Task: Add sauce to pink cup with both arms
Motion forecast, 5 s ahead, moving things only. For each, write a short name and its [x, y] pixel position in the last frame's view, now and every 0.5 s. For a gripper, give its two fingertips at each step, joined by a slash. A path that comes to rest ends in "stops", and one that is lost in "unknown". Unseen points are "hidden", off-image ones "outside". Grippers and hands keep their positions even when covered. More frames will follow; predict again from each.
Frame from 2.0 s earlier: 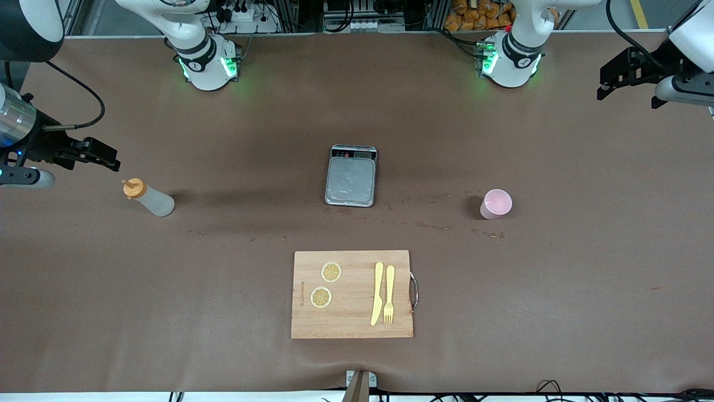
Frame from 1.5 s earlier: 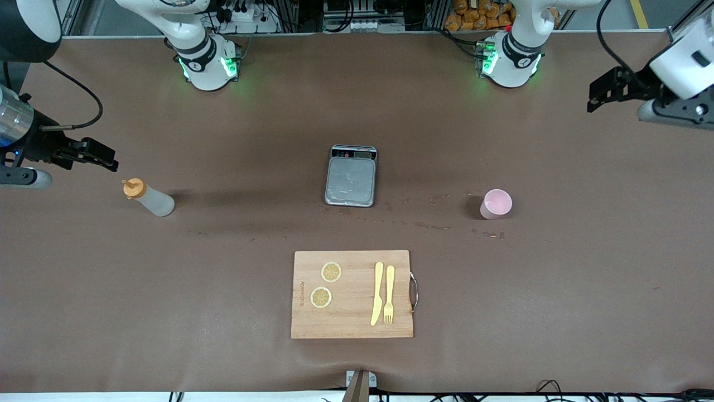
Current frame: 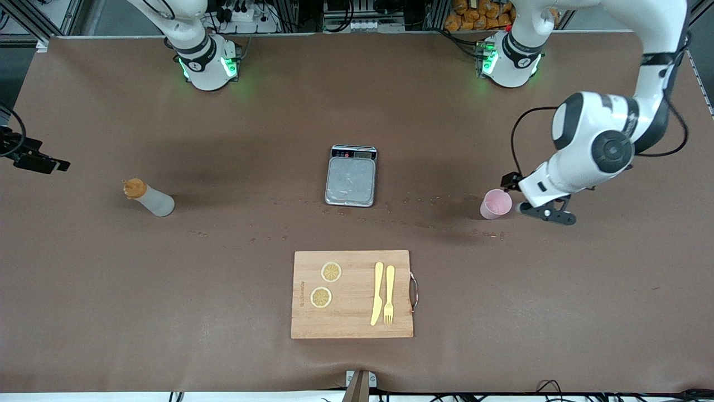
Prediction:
pink cup: [495, 204] [495, 204] [495, 203] [495, 202] [497, 209] [467, 195] [410, 184] [364, 186] [350, 180] hidden hidden
robot's left gripper: [507, 190]/[539, 197] [497, 199]/[527, 207] [497, 201]/[522, 207] [504, 204]/[508, 205] [511, 214]/[512, 214] [482, 199]/[483, 199] [418, 185]/[420, 185] [375, 188]/[376, 188] [360, 180]/[361, 180] [356, 176]/[358, 176] [347, 178]/[364, 178]
robot's right gripper: [41, 146]/[67, 166] [52, 146]/[64, 175] [77, 154]/[81, 183] [96, 162]/[95, 192] [112, 169]/[109, 197] [124, 173]/[121, 201] [133, 181]/[130, 209] [143, 186]/[140, 214] [151, 186]/[149, 214] [154, 187]/[152, 211] [157, 190]/[156, 209]

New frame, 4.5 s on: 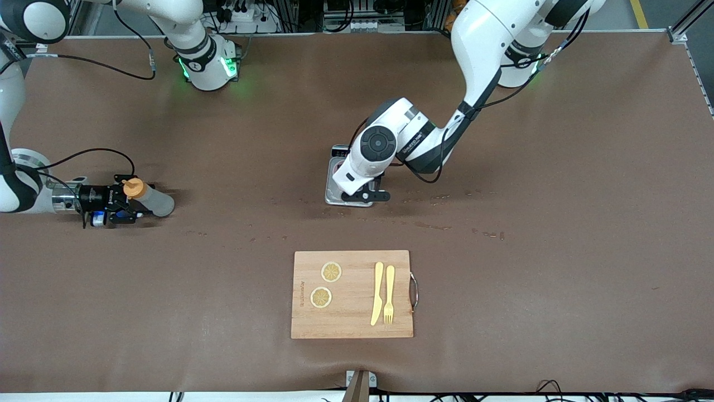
sauce bottle with orange cap: [151, 199] [151, 199] [152, 200] [146, 206] [143, 213] [151, 217] [169, 217] [194, 214] [218, 210] [245, 195] [271, 179]
robot's left gripper: [356, 176]/[358, 176] [349, 178]/[363, 177] [348, 183]/[381, 182] [388, 205]/[423, 200] [429, 215]/[466, 210] [473, 207]/[513, 203] [534, 177]/[579, 177] [576, 146]/[625, 153] [575, 136]/[624, 143] [575, 133]/[623, 138] [581, 130]/[630, 134]
robot's right gripper: [154, 187]/[152, 212] [157, 190]/[156, 209] [158, 194]/[157, 206] [153, 200]/[153, 213] [147, 206]/[147, 221] [157, 210]/[157, 226] [168, 210]/[169, 226] [190, 210]/[190, 227] [219, 202]/[218, 218] [251, 184]/[250, 200] [270, 169]/[268, 185]

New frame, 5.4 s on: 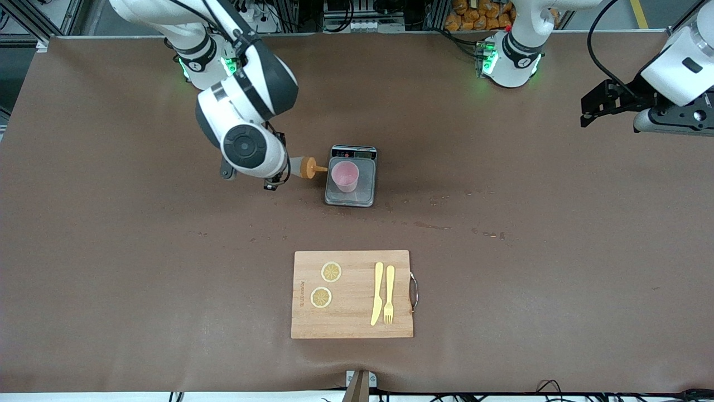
sauce bottle with orange cap: [291, 168] [296, 161] [300, 163] hidden hidden hidden hidden [239, 174] [198, 181] [174, 191] [165, 197]
robot's left gripper: [584, 124]/[632, 128] [601, 123]/[650, 126] [593, 126]/[642, 129] [583, 121]/[632, 125] [583, 121]/[631, 125] [582, 122]/[630, 126] [576, 121]/[624, 126] [575, 121]/[623, 126] [577, 124]/[626, 128] [583, 127]/[632, 132] [583, 128]/[632, 132]
robot's right gripper: [281, 157]/[278, 172] [282, 148]/[279, 163] [280, 149]/[276, 164] [282, 147]/[278, 161] [284, 150]/[280, 162] [283, 150]/[279, 162] [263, 157]/[260, 171] [226, 164]/[226, 179] [193, 173]/[196, 188] [171, 185]/[176, 199] [165, 191]/[170, 202]

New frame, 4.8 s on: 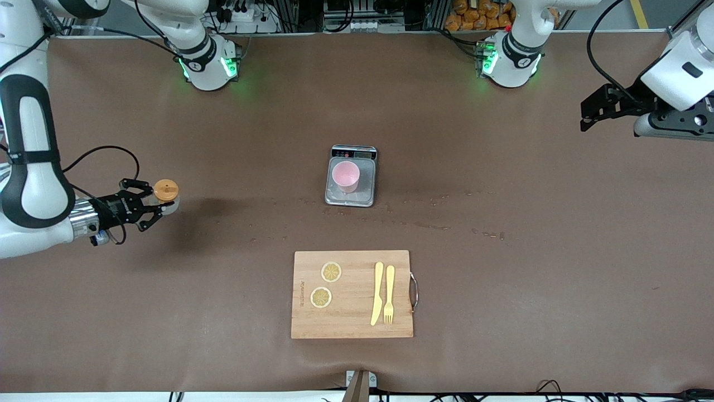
sauce bottle with orange cap: [166, 197] [163, 197] [159, 195] [154, 194] stops
robot's right gripper: [167, 190]/[172, 202] [163, 191]/[168, 201] [164, 190]/[168, 199] [156, 187]/[160, 199] [152, 184]/[160, 210] [123, 182]/[133, 209] [93, 180]/[104, 208] [92, 177]/[114, 203] [100, 159]/[132, 181] [46, 140]/[81, 151] [48, 143]/[88, 153]

